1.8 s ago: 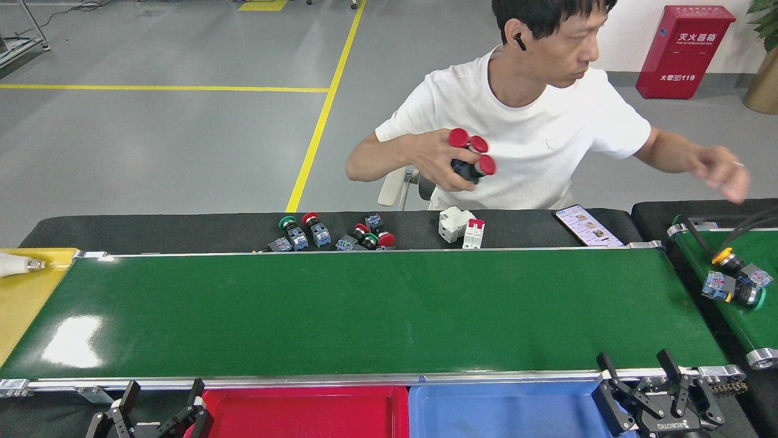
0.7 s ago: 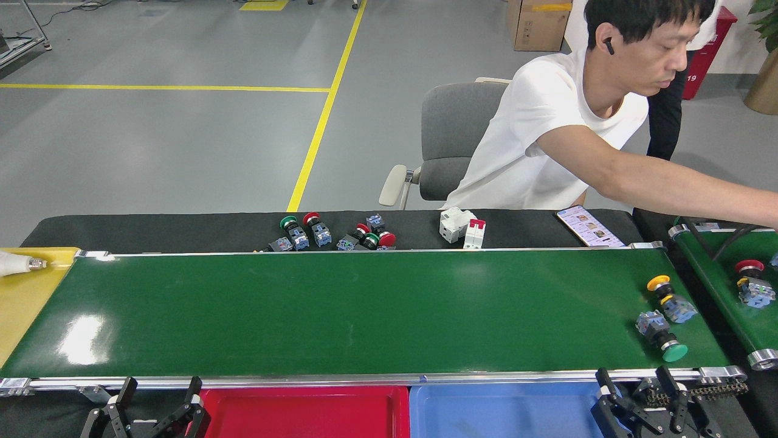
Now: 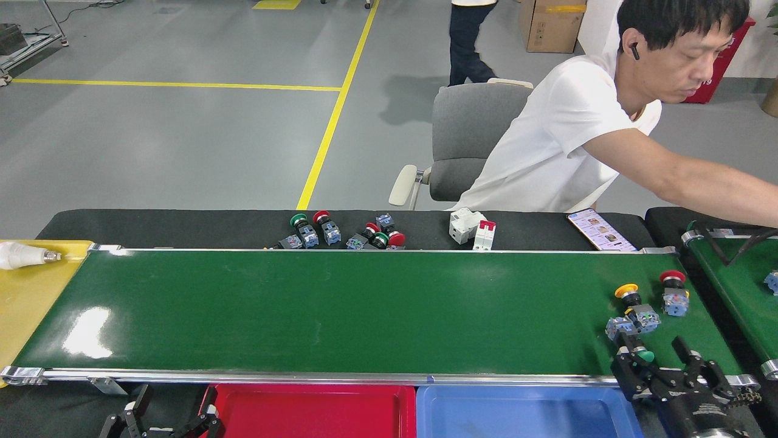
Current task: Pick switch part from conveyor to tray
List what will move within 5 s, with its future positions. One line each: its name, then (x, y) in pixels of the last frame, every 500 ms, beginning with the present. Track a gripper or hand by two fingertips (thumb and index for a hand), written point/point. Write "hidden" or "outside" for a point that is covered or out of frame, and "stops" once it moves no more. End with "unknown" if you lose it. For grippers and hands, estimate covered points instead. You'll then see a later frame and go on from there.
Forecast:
green push-button switch: (628, 339) (613, 340) (485, 395) hidden hidden hidden hidden hidden hidden hidden hidden
yellow push-button switch: (637, 308) (613, 308) (583, 309) (554, 308) (528, 308) (501, 308) (474, 307) (445, 306) (413, 305) (377, 306) (352, 307)
red push-button switch: (675, 293) (653, 295) (624, 296) (595, 295) (570, 294) (544, 294) (517, 294) (489, 293) (457, 292) (421, 291) (391, 290)
red push-button switch: hidden (776, 304) (763, 305) (679, 296) (621, 290) (596, 290) (571, 289) (542, 287) (508, 283) (474, 283) (442, 284)
red push-button switch: (774, 282) (762, 281) (715, 282) (687, 300) (655, 313) (620, 315) (593, 313) (565, 308) (536, 305) (488, 341) (432, 414)
green push-button switch: hidden hidden hidden (776, 298) (766, 299) (719, 310) (662, 323) (630, 321) (601, 313) (564, 307) (531, 305)
red push-button switch: hidden hidden hidden hidden (770, 271) (762, 272) (748, 274) (707, 289) (643, 313) (604, 309) (571, 307)
white and red circuit breaker: (484, 235) (486, 235) (486, 235) (497, 229) hidden hidden hidden hidden (764, 290) (730, 282) (673, 289)
red push-button switch: (362, 237) (363, 237) (363, 237) (363, 237) (363, 237) (389, 211) (577, 184) (756, 183) hidden (772, 260) (748, 264)
green push-button switch: (378, 242) (380, 242) (381, 242) (379, 241) (377, 241) (396, 214) (582, 190) (766, 192) hidden hidden hidden
red push-button switch: (390, 230) (392, 230) (393, 230) (389, 230) (387, 230) (407, 201) (578, 167) (745, 164) hidden hidden hidden
green push-button switch: hidden hidden hidden hidden hidden hidden (395, 248) (394, 248) (390, 248) (380, 248) (376, 249)
white circuit breaker: (466, 225) (467, 225) (468, 225) (468, 225) (468, 225) (468, 225) (468, 225) (467, 225) (463, 224) (452, 223) (446, 224)
hand on the left: outside (581, 198)/(564, 217) (467, 210)/(437, 219) (401, 224)/(376, 239) (396, 228)/(380, 248) (414, 206)/(393, 219) (589, 177)/(572, 197) (763, 170)/(755, 204) outside (441, 202)/(430, 212) (348, 235)/(313, 247)
hand on the right: outside outside (515, 190)/(502, 190) (511, 201)/(496, 205) outside outside (639, 165)/(633, 178) outside outside outside (459, 208)/(455, 215)
robot's left gripper: (156, 389)/(215, 392) (158, 387)/(216, 391) (155, 390)/(214, 390) (165, 388)/(223, 389) (163, 389)/(222, 389) (160, 388)/(219, 388) (163, 387)/(221, 388) (166, 387)/(224, 388) (258, 340)/(309, 359) (335, 313)/(380, 336) (341, 299)/(377, 315)
robot's right gripper: (674, 341)/(625, 338) (612, 338)/(609, 338) (513, 358)/(512, 359) (402, 407)/outside (547, 318)/(502, 330) (651, 380)/(598, 375) (643, 336)/(589, 330) (594, 312)/(543, 305) (551, 300)/(527, 299) (500, 337)/(476, 347) (411, 408)/outside

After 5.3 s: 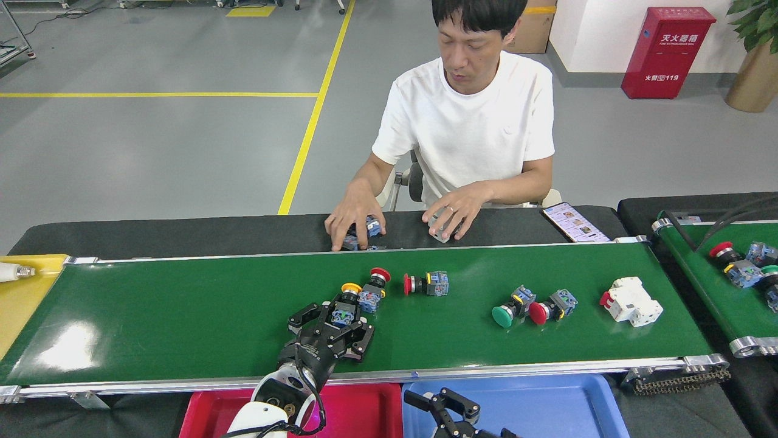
yellow push-button switch: (346, 307) (290, 349) (279, 416) (286, 410) (285, 410) (282, 410) (281, 409) (281, 410) (284, 410) (287, 405) (286, 400)
red push-button switch: (374, 290) (352, 293) (327, 294) (309, 292) (285, 292) (257, 293) (234, 292) (228, 318) (254, 377) (267, 419) (252, 429)
red push-button switch: (425, 285) (403, 286) (379, 287) (361, 287) (338, 286) (308, 287) (280, 284) (267, 290) (254, 296) (230, 296) (205, 296)
green push-button switch: (514, 305) (490, 309) (465, 310) (446, 311) (421, 311) (389, 311) (361, 310) (334, 312) (309, 313) (284, 312) (258, 311)
red push-button switch: (553, 308) (531, 310) (505, 312) (487, 313) (469, 310) (434, 344) (373, 419) (361, 430) (368, 432) stops
white and red circuit breaker: (631, 302) (610, 305) (585, 308) (568, 313) (543, 313) (510, 311) (480, 309) (453, 310) (428, 312) (403, 313) (376, 312)
red push-button switch: (734, 265) (723, 269) (700, 282) (674, 295) (649, 296) (617, 294) (588, 293) (563, 294) (540, 296) (516, 297) (483, 293)
green push-button switch: (772, 288) (759, 293) (741, 296) (698, 314) (672, 315) (639, 313) (609, 311) (583, 313) (559, 316) (534, 317) (503, 312)
red push-button switch: (767, 254) (755, 262) (746, 268) (740, 280) (706, 290) (658, 295) (629, 294) (604, 295) (581, 297) (557, 296) (529, 294)
yellow push-button switch: (349, 243) (368, 245) (372, 244) (401, 243) (428, 239) (451, 226) (576, 229) (694, 302) (669, 356) (656, 370) (651, 397)
green push-button switch: (376, 249) (381, 248) (383, 248) (388, 241) (418, 234) (456, 220) (573, 222) (703, 264) (688, 298) (644, 304) (617, 304)
white circuit breaker: (442, 225) (441, 234) (444, 235) (449, 236) (470, 232) (489, 222) (613, 226) (748, 259) (743, 282) (715, 287) (675, 287)
green push-button switch: (359, 229) (366, 226) (371, 229) (366, 240) (400, 237) (415, 231) (407, 229) (408, 230) (460, 212) hidden hidden
red push-button switch: (371, 225) (377, 214) (369, 211) (377, 233) (406, 230) (416, 218) (410, 214) (413, 216) (459, 201) hidden hidden
hand on the left: (383, 232)/(363, 248) (388, 215)/(381, 232) (378, 216)/(369, 226) (397, 229)/(378, 245) (423, 227)/(415, 243) (432, 219)/(428, 232) (420, 210)/(417, 224) (423, 212)/(420, 225) (475, 196)/(470, 213) (649, 215)/(648, 238) (748, 295)/(743, 320)
hand on the right: (424, 219)/(432, 232) (407, 234)/(395, 248) (411, 233)/(402, 249) (416, 226)/(405, 236) (435, 225)/(429, 240) (446, 212)/(444, 229) (552, 209)/(565, 231) (705, 241)/(728, 276) (677, 217)/(690, 244) outside outside
robot's left gripper: (351, 304)/(353, 305) (299, 347)/(302, 348) (257, 394)/(303, 425) (144, 402)/(202, 404) (162, 373)/(219, 379) (220, 319)/(270, 324) (235, 279)/(255, 282) (233, 290)/(235, 290) (271, 384)/(282, 391) (227, 382)/(279, 403) (124, 393)/(182, 393)
robot's right gripper: (405, 398)/outside (587, 325)/(538, 330) (629, 364)/(575, 365) (526, 317)/(478, 323) (485, 306)/(454, 311) (470, 334)/(448, 344) (385, 393)/(351, 435) (489, 332)/(451, 353) (605, 375)/(556, 377) (576, 328)/(526, 326) (509, 304)/(463, 304)

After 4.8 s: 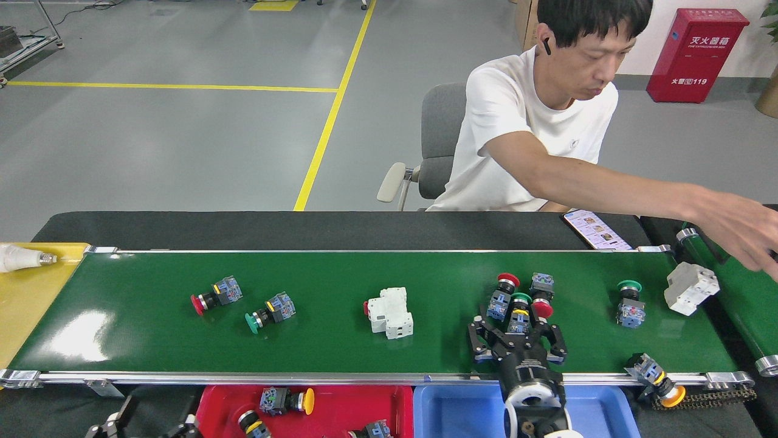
red push-button switch: (255, 428) (249, 429) (245, 430) (241, 430) (237, 430) (232, 429) (229, 428) stops
red push-button switch: (216, 296) (192, 296) (165, 297) (132, 299) (106, 299) (80, 300) (55, 299) (37, 295) (25, 292) stops
green push-button switch: (270, 311) (244, 311) (216, 312) (204, 305) (242, 366) (278, 416) (294, 431) stops
red push-button switch: (371, 432) (370, 431) (368, 431) (364, 431) (357, 431) (344, 429) (337, 425) stops
white and red circuit breaker: (389, 313) (362, 312) (334, 312) (301, 314) (275, 314) (247, 315) (221, 315) (196, 313) (171, 310) (169, 311) (205, 364)
red push-button switch: (502, 297) (462, 289) (434, 288) (352, 385) hidden hidden hidden hidden hidden hidden hidden
green push-button switch: (519, 316) (486, 307) (463, 304) (388, 386) (374, 409) stops
red push-button switch: (542, 294) (514, 293) (489, 292) (457, 292) (431, 294) (405, 294) (380, 294) (354, 294) (323, 294) (293, 297) (275, 297)
yellow push-button switch: (654, 378) (649, 417) hidden (678, 264) (648, 279) (617, 288) (593, 289) (567, 290) (536, 288) (506, 287) (488, 289)
green push-button switch: (630, 304) (603, 303) (574, 302) (541, 300) (515, 301) (489, 302) (463, 303) (437, 302) (406, 302) (375, 303) (356, 304)
white circuit breaker: (690, 288) (658, 285) (628, 286) (592, 285) (567, 286) (541, 287) (515, 288) (491, 286) (470, 293) (465, 373) (458, 424)
green push-button switch: hidden (754, 294) (708, 305) (655, 313) (626, 316) (600, 318) (574, 318) (547, 318) (514, 317) (483, 316) (462, 318)
red push-button switch: hidden hidden hidden (762, 268) (748, 269) (718, 274) (683, 280) (653, 280) (618, 277) (587, 275) (571, 277)
hand on the left: (776, 249)/(777, 274) (718, 345)/(703, 372) (704, 421)/(685, 428) (692, 296)/(684, 312) (625, 237)/(628, 249) (586, 221)/(594, 231) (585, 223)/(595, 236) (586, 224)/(597, 239) (584, 224)/(593, 237) (585, 221)/(595, 233) (589, 223)/(599, 238)
robot's left gripper: (145, 397)/(201, 400) (134, 347)/(190, 349) (186, 320)/(235, 324) (206, 299)/(210, 300) (230, 357)/(234, 359) (244, 391)/(292, 422) (139, 400)/(197, 401) (152, 358)/(207, 358) (151, 310)/(203, 308) (167, 294)/(173, 294) (197, 369)/(203, 370)
robot's right gripper: (536, 311)/(488, 310) (484, 301)/(468, 301) (458, 297)/(447, 298) (391, 378)/(375, 395) (367, 387)/(326, 428) (537, 342)/(488, 351) (570, 332)/(518, 333) (511, 282)/(480, 281) (472, 279)/(467, 279) (474, 379)/(457, 393) (512, 372)/(474, 405)

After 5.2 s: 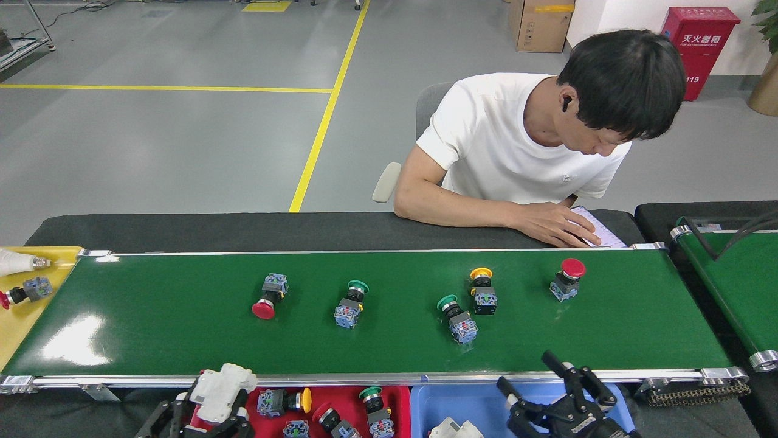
red push-button switch: (26, 292) (22, 294) (20, 296) (29, 289) (39, 284) stops
red push-button switch: (337, 423) (333, 425) (333, 425) (339, 424) (344, 421) (344, 420) (342, 420) (342, 421) (345, 422) (355, 420) (352, 420)
white and red circuit breaker: (222, 392) (411, 410) (518, 424) (531, 427) stops
red push-button switch: (270, 296) (241, 297) (213, 298) (195, 296) (178, 291) (151, 291) (125, 291) (100, 291) (76, 290) (48, 295) (27, 306)
yellow push-button switch: (484, 290) (454, 291) (426, 291) (408, 291) (387, 290) (358, 290) (331, 290) (306, 290) (281, 290) (254, 290) (223, 291)
green push-button switch: (351, 304) (321, 305) (292, 307) (274, 304) (254, 302) (225, 301) (210, 310) (243, 345) (309, 393) (325, 412) (324, 412)
green push-button switch: (457, 319) (427, 319) (397, 319) (376, 320) (354, 318) (324, 316) (296, 317) (269, 317) (242, 316) (214, 316) (182, 318)
red push-button switch: (568, 279) (538, 279) (509, 280) (492, 282) (470, 282) (445, 280) (404, 320) (368, 371) hidden hidden hidden
robot's left gripper: (227, 382)/(233, 383) (409, 394)/(417, 406) (465, 397)/outside (219, 354)/(270, 367) (169, 354)/(223, 358) (202, 300)/(246, 304) (217, 303)/(219, 303) (277, 371)/(281, 373) (288, 376)/(333, 411) (133, 385)/(191, 390) (160, 342)/(214, 344)
robot's right gripper: (546, 356)/(505, 378) (634, 358)/(582, 356) (650, 357)/(597, 353) (604, 332)/(552, 331) (502, 288)/(458, 292) (450, 290)/(445, 291) (421, 310)/(416, 313) (355, 401)/outside (495, 328)/(457, 352) (649, 325)/(600, 319) (656, 361)/(602, 355)

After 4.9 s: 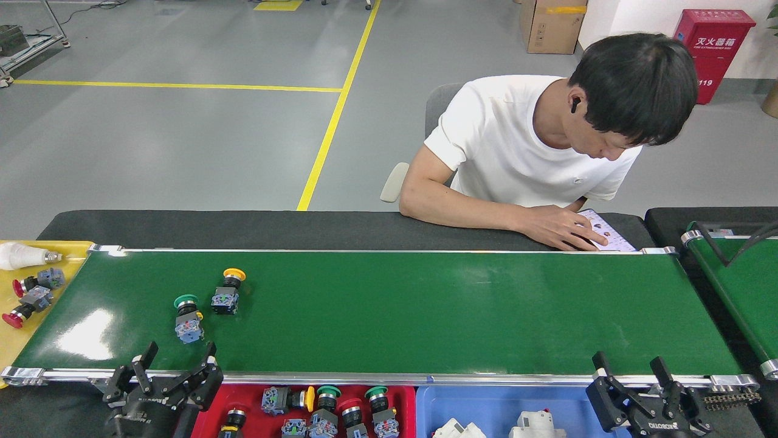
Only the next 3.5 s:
yellow push-button switch: (287, 399) (282, 402) (280, 403) (284, 402) (284, 402) (274, 407) (256, 414) (250, 417)
red push-button switch: (232, 423) (227, 426) (225, 427) (229, 427) (229, 427) (220, 430) (209, 433) hidden
red push-button switch: (38, 282) (28, 287) (23, 291) (30, 286) (32, 285) (18, 286) (0, 287) hidden
green push-button switch: (294, 430) (289, 431) (286, 432) (290, 431) (291, 431) (281, 433) (267, 436) hidden
red push-button switch: (353, 420) (347, 421) (345, 422) (349, 421) (350, 421) (341, 423) (326, 426) (321, 427)
white and red circuit breaker: (536, 427) (531, 426) (529, 425) (532, 426) (534, 426) (525, 424) (511, 420) (506, 419)
green push-button switch: (381, 411) (376, 411) (373, 412) (378, 411) (379, 411) (370, 413) (355, 415) (350, 416)
red push-button switch: (28, 305) (20, 312) (15, 315) (22, 310) (23, 309) (14, 310) (2, 310) hidden
yellow push-button switch: (227, 291) (198, 294) (174, 298) (159, 314) (133, 313) (91, 324) (37, 343) (12, 352)
green push-button switch: (325, 412) (319, 413) (317, 414) (321, 412) (322, 412) (315, 415) (300, 418) (294, 420)
white circuit breaker: (458, 432) (453, 432) (451, 431) (456, 432) (457, 432) (448, 431) (435, 430) (432, 430)
green push-button switch: (187, 318) (158, 322) (149, 331) (243, 407) (292, 414) (290, 414) (275, 418) (270, 420)
hand on the left: (590, 224)/(607, 241) (584, 223)/(598, 241) (580, 224)/(591, 242) (586, 229)/(597, 246) (590, 229)/(599, 246) (574, 222)/(587, 240) (550, 217)/(561, 234) (542, 215)/(551, 231)
robot's left gripper: (159, 349)/(213, 351) (149, 315)/(170, 315) (159, 323)/(162, 324) (258, 398)/(262, 400) (270, 406)/outside (181, 393)/(236, 404) (101, 413)/(160, 407) (105, 398)/(164, 393)
robot's right gripper: (656, 363)/(602, 357) (653, 359)/(600, 353) (652, 349)/(599, 343) (653, 350)/(600, 343) (643, 350)/(590, 347) (621, 344)/(565, 348) (611, 332)/(556, 335) (627, 331)/(571, 333)

